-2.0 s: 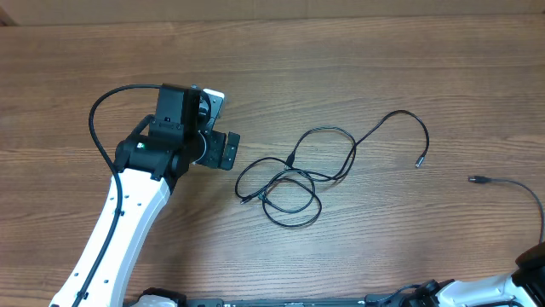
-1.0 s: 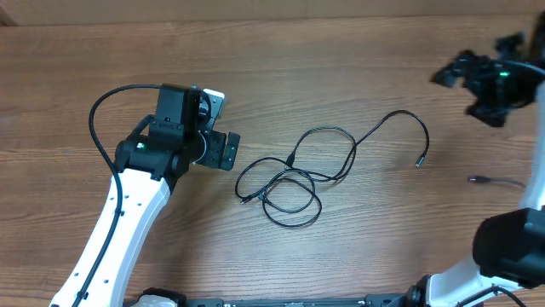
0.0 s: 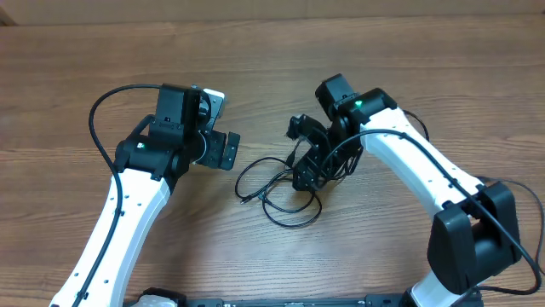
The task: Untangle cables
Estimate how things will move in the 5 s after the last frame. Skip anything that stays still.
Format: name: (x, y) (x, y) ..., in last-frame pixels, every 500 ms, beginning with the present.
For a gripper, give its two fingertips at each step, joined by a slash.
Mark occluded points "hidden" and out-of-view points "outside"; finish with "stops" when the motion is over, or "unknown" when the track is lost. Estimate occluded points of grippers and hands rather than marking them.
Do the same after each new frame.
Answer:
black cable with silver plug: (281, 191) (281, 192) (281, 192) (281, 192) (281, 192) (280, 189) (282, 159) (322, 102) (351, 162) stops
black USB cable: (353, 148) (353, 148) (353, 148) (353, 148) (353, 149) (352, 154) (327, 114) (328, 55) (322, 177) (326, 193) (327, 196)
robot's right gripper: (297, 185)/(319, 159) (299, 195)/(314, 173) (293, 185)/(307, 164) (296, 183)/(304, 171) (298, 179)/(301, 174) (303, 177)/(303, 177) (307, 74)/(307, 74) outside outside (344, 33)/(405, 14) (305, 140)/(347, 126)

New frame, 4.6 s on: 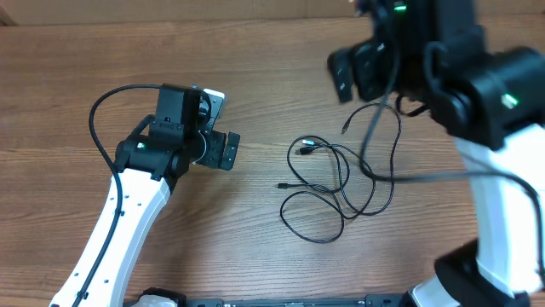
black USB cable: (327, 196) (327, 196) (327, 196) (328, 199) (346, 168) (437, 102) hidden hidden hidden (530, 142) (530, 130)
robot's right gripper: (332, 70)/(387, 48) (307, 155)/(349, 143) (290, 213)/(324, 192) (320, 210)/(320, 210) (336, 130)/(336, 130) (496, 10)/(497, 10) outside outside outside outside (497, 88)/(516, 116)

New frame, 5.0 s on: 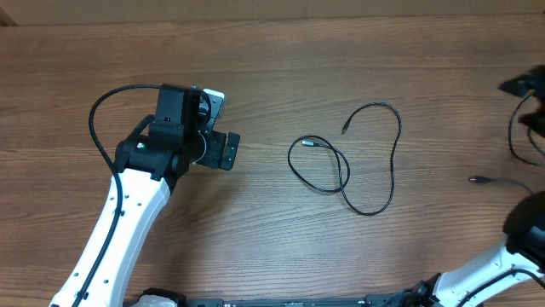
black cable with silver plug: (351, 164) (351, 164) (351, 164) (350, 164) (347, 158) (359, 105) (372, 51) (449, 47) (462, 42) (474, 36) (481, 32)
black USB cable: (530, 130) hidden (530, 130) (530, 130) (530, 130) hidden hidden (529, 128) (527, 123) (525, 119) (524, 116)
robot's right gripper: (497, 88)/(516, 116) (382, 108)/(417, 117) (339, 124)/(375, 122) (321, 174)/(354, 171) (327, 181)/(327, 181) (326, 83)/(326, 83) outside outside outside (518, 17)/outside (506, 39)/outside

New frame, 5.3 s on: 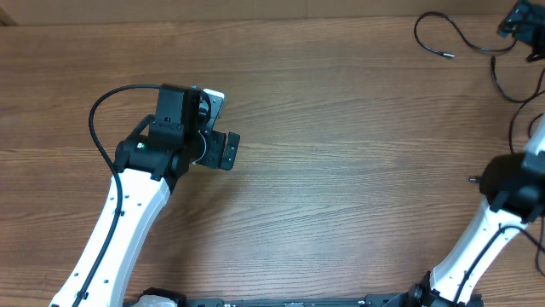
robot's left gripper: (193, 131)/(235, 144) (193, 131)/(235, 144) (193, 131)/(235, 144) (193, 131)/(235, 144) (193, 131)/(235, 144) (185, 130)/(228, 142) (186, 147)/(229, 160) (172, 144)/(220, 156) (153, 159)/(203, 166) (143, 181)/(187, 176) (143, 181)/(187, 177)
robot's right gripper: (507, 21)/outside (448, 25)/(497, 42) (368, 73)/(414, 79) (356, 100)/(401, 105) (356, 96)/(400, 100) stops

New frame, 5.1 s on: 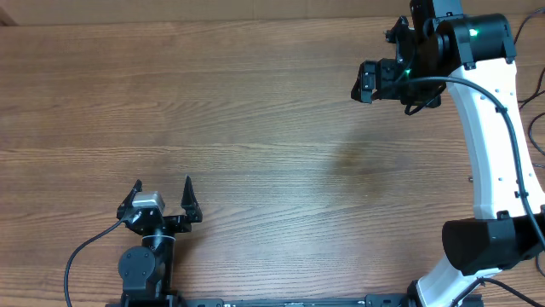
robot's right gripper: (356, 95)/(400, 99) (356, 95)/(400, 99) (356, 95)/(400, 99) (356, 94)/(400, 98) (346, 48)/(389, 48) (356, 43)/(403, 37) (357, 109)/(400, 91) (363, 151)/(406, 130) (362, 164)/(404, 144) (363, 173)/(403, 158) (369, 180)/(410, 169)

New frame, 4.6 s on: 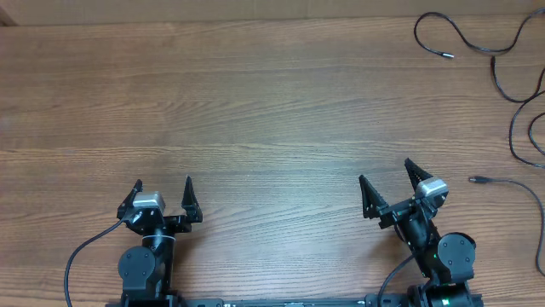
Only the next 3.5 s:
robot's right gripper: (364, 176)/(404, 162) (371, 179)/(413, 168) (381, 175)/(425, 168) (382, 176)/(427, 168) (391, 171)/(436, 170) stops

